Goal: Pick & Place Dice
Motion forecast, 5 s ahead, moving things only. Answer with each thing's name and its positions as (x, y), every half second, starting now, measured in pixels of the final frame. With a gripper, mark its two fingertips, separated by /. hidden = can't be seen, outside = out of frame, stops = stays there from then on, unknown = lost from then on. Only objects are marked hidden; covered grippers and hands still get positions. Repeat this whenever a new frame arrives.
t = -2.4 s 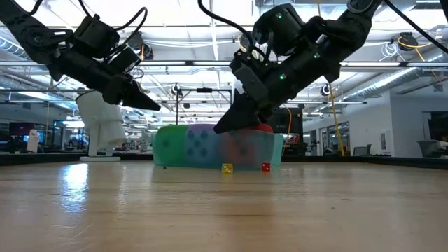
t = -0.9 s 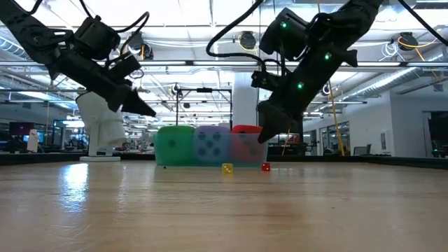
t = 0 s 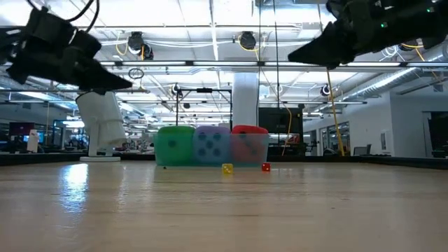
robot's left gripper: (132, 84)/(132, 84) (128, 92)/(127, 91) (129, 94)/(129, 93) (130, 89)/(130, 89) stops
robot's right gripper: (287, 55)/(287, 55) (270, 80)/(270, 80) (280, 142)/(282, 139) (274, 161)/(279, 158) (269, 174)/(274, 171) (269, 172)/(270, 171) (257, 132)/(258, 132) (247, 105)/(249, 105) (249, 128)/(252, 128) (243, 125)/(246, 122) (236, 118)/(240, 113)

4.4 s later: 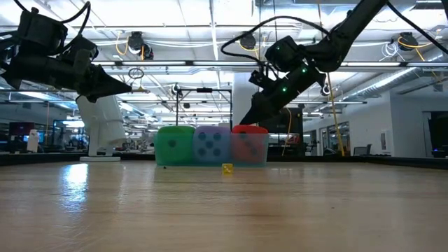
robot's left gripper: (132, 89)/(132, 88) (131, 92)/(131, 92) (145, 84)/(145, 84) (200, 85)/(200, 84) (227, 90)/(227, 90) (231, 112)/(231, 112) (210, 98)/(210, 98) (158, 86)/(158, 86) (153, 84)/(153, 84) stops
robot's right gripper: (243, 124)/(248, 123) (239, 121)/(241, 116) (233, 114)/(236, 105) (229, 110)/(232, 101) (228, 109)/(232, 100) (228, 109)/(232, 100) (230, 98)/(237, 93) (227, 40)/(229, 51) (231, 130)/(231, 129) (233, 166)/(239, 163) (234, 168)/(237, 166)

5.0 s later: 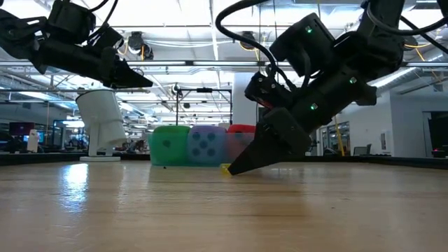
small yellow die: (226, 169) (223, 169) (220, 168) stops
robot's left gripper: (153, 84)/(153, 83) (153, 84)/(153, 83) (153, 84)/(153, 83) (153, 84)/(153, 83) (153, 83)/(153, 83) (153, 83)/(153, 82) (154, 82)/(154, 82) (154, 81)/(153, 81) (185, 76)/(185, 76) (229, 88)/(229, 88) (235, 105)/(235, 105)
robot's right gripper: (234, 168)/(237, 166) (227, 158)/(230, 157) (229, 162)/(230, 161) (228, 166)/(230, 165) (225, 172)/(227, 171) (226, 112)/(227, 112) (248, 119)/(250, 119) (237, 115)/(242, 112) (234, 116)/(238, 110) (232, 115)/(236, 109) (227, 106)/(231, 101)

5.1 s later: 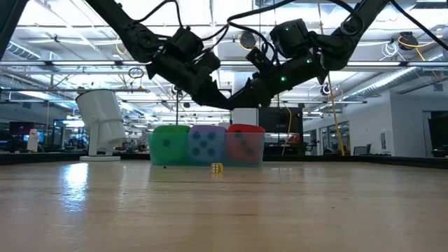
robot's left gripper: (234, 107)/(234, 107) (227, 100)/(227, 100) (166, 71)/(166, 71) (146, 68)/(146, 68) stops
robot's right gripper: (227, 106)/(231, 101) (229, 109)/(233, 105) (236, 82)/(240, 89) (248, 97)/(246, 102) (221, 151)/(223, 150) (223, 167)/(226, 165) (221, 164)/(223, 163) (216, 171)/(219, 171) (219, 174)/(220, 173) (213, 104)/(213, 104) (225, 109)/(225, 110)

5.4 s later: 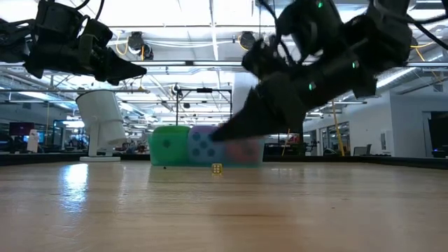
large green die: (170, 145) (170, 145) (170, 145) (170, 145) (170, 145) (170, 145) (166, 145) (161, 145) stops
large purple die: (206, 145) (206, 145) (206, 145) (206, 145) (206, 145) (206, 145) (202, 145) (197, 145) stops
large red die: (245, 144) (245, 144) (245, 144) (245, 144) (245, 144) (245, 144) (240, 144) (236, 144) stops
robot's left gripper: (146, 70)/(146, 70) (146, 71)/(146, 71) (146, 71)/(146, 70) (146, 70)/(146, 70) (146, 71)/(146, 70) (146, 71)/(146, 70) (146, 71)/(146, 71) (146, 71)/(146, 71) (130, 70)/(130, 70) (121, 61)/(121, 61) (110, 62)/(110, 62)
robot's right gripper: (216, 137)/(219, 137) (220, 168)/(224, 166) (220, 167)/(222, 166) (219, 163)/(220, 163) (223, 88)/(225, 88) (245, 124)/(247, 124) (240, 126)/(249, 126) (245, 81)/(250, 84) (303, 64)/(303, 64) (319, 77)/(319, 77) (327, 64)/(327, 64)

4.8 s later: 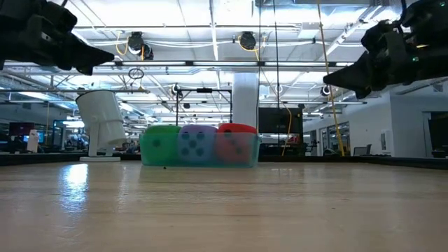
robot's left gripper: (113, 57)/(113, 57) (111, 69)/(111, 69) (115, 78)/(114, 78) (117, 83)/(117, 83) stops
robot's right gripper: (323, 73)/(323, 73) (332, 76)/(332, 76) (331, 62)/(331, 62) stops

